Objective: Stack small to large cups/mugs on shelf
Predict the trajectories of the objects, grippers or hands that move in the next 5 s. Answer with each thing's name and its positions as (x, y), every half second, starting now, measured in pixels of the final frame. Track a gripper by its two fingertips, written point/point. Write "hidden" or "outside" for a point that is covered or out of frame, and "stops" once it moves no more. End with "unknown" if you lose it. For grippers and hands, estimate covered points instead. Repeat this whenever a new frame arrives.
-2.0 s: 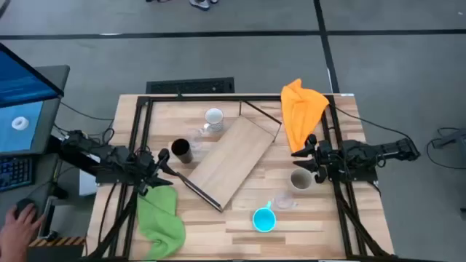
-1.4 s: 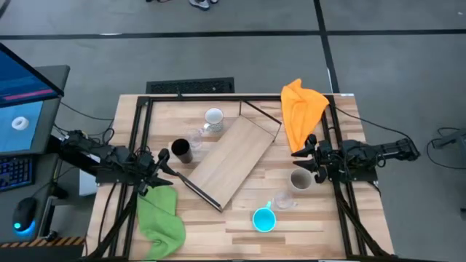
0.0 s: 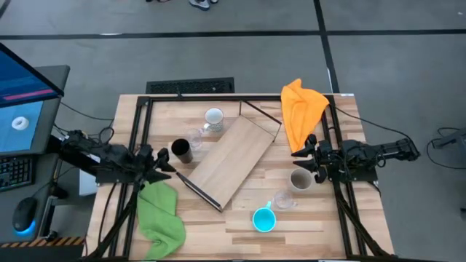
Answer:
black cup: (182, 151) (182, 151) (182, 151) (182, 151) (182, 151) (182, 151) (182, 151) (181, 152) (180, 140) (192, 162) (195, 166)
robot's left gripper: (176, 170)/(172, 176) (178, 156)/(175, 159) (170, 144)/(164, 144) (174, 135)/(174, 137) (161, 133)/(169, 136) (165, 137)/(173, 140) (169, 142)/(176, 146) (172, 145)/(173, 146) (171, 134)/(171, 134) (184, 154)/(184, 154) (191, 162)/(191, 162)
robot's right gripper: (293, 162)/(291, 155) (294, 159)/(292, 153) (296, 147)/(293, 145) (319, 124)/(315, 120) (302, 118)/(306, 113) (289, 128)/(294, 121) (287, 132)/(291, 126) stops

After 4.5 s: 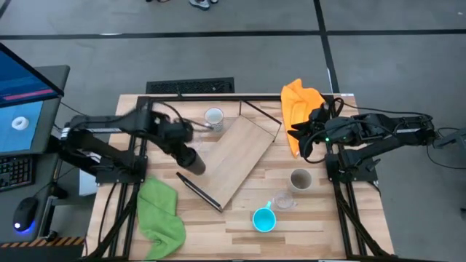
black cup: (192, 162) (195, 166) (197, 171) stops
robot's left gripper: (184, 154)/(184, 154) (191, 162)/(191, 162) (192, 163)/(192, 163) (191, 163)/(192, 164) (192, 164)/(192, 164) (189, 161)/(194, 167) (190, 151)/(196, 157) (192, 140)/(198, 146) stops
robot's right gripper: (287, 132)/(291, 126) (286, 133)/(290, 128) (284, 135)/(288, 129) (284, 135)/(288, 129) (283, 136)/(288, 128) (283, 136)/(289, 128) (286, 146)/(292, 138) (299, 172)/(306, 163) (303, 176)/(310, 167) (305, 170)/(307, 168) (305, 163)/(305, 163)

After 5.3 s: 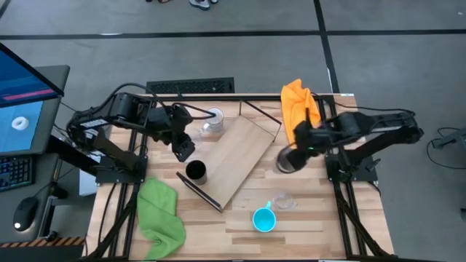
gray cup: (286, 162) (240, 166) (225, 180) (223, 185) (221, 188) (219, 187) (217, 186) stops
robot's left gripper: (189, 138)/(194, 144) (184, 134)/(188, 140) (181, 133)/(186, 139) (180, 132)/(185, 138) (180, 132)/(185, 138) (180, 132)/(185, 138) (180, 132)/(185, 138) (180, 132)/(185, 138) (180, 131)/(185, 136) (186, 108)/(192, 112) (198, 97)/(205, 104)
robot's right gripper: (294, 153)/(294, 153) (245, 156)/(245, 156) (230, 170)/(230, 170) (227, 179)/(227, 179) (226, 178)/(226, 178) (225, 178)/(226, 177) (224, 179)/(226, 175) (223, 181)/(226, 175) (223, 180)/(226, 170) (248, 151)/(252, 141) (256, 144)/(262, 135)

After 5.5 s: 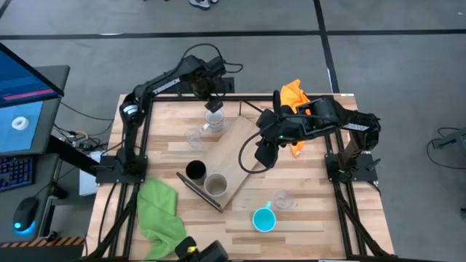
white patterned mug: (213, 120) (213, 120) (213, 120) (213, 121) (213, 120) (214, 116) (217, 123) (224, 148) (229, 151) (224, 144) (217, 146)
robot's left gripper: (205, 101)/(212, 108) (207, 106)/(213, 114) (208, 110)/(212, 115) (209, 112)/(209, 113) (209, 110)/(209, 110) (209, 106)/(209, 106) (215, 111)/(215, 111) (219, 135)/(219, 135) (229, 143)/(229, 143) (224, 136)/(224, 136) (209, 139)/(209, 139)
robot's right gripper: (256, 144)/(261, 135) (257, 145)/(261, 136) (257, 144)/(261, 136) (257, 144)/(261, 137) (257, 144)/(260, 137) (258, 143)/(261, 137) (264, 145)/(267, 137) (269, 155)/(271, 147) (271, 162)/(273, 155) stops

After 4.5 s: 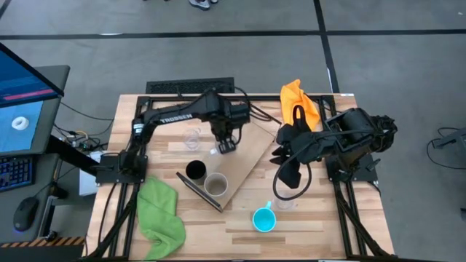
white patterned mug: (224, 144) (217, 146) (211, 147) (213, 146) stops
robot's left gripper: (224, 136)/(224, 136) (209, 139)/(209, 139) (213, 139)/(213, 139) (214, 139)/(214, 139) (216, 137)/(216, 138) (217, 136)/(217, 137) (217, 136)/(217, 137) (217, 137)/(218, 138) (217, 135)/(217, 138) (218, 131)/(219, 139) (221, 122)/(223, 131)

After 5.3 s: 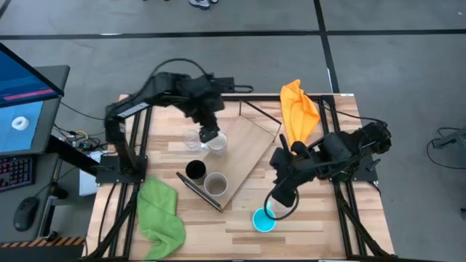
turquoise mug: (264, 218) (264, 218) (264, 218) (264, 218) (262, 213) (255, 194) (248, 172) (243, 167) (239, 162) (237, 165) (237, 167)
robot's left gripper: (216, 121)/(218, 130) (199, 125)/(201, 135) (195, 131)/(198, 141) (195, 132)/(198, 142) (195, 132)/(198, 142) (191, 130)/(194, 140) (187, 127)/(189, 138) stops
robot's right gripper: (274, 182)/(277, 174) (266, 201)/(268, 190) (258, 211)/(258, 200) (261, 214)/(260, 204) (261, 208)/(261, 207) (254, 183)/(254, 183) (246, 153)/(246, 153) (244, 147)/(244, 147) (241, 153)/(241, 153) (239, 157)/(239, 156) (239, 158)/(239, 157)

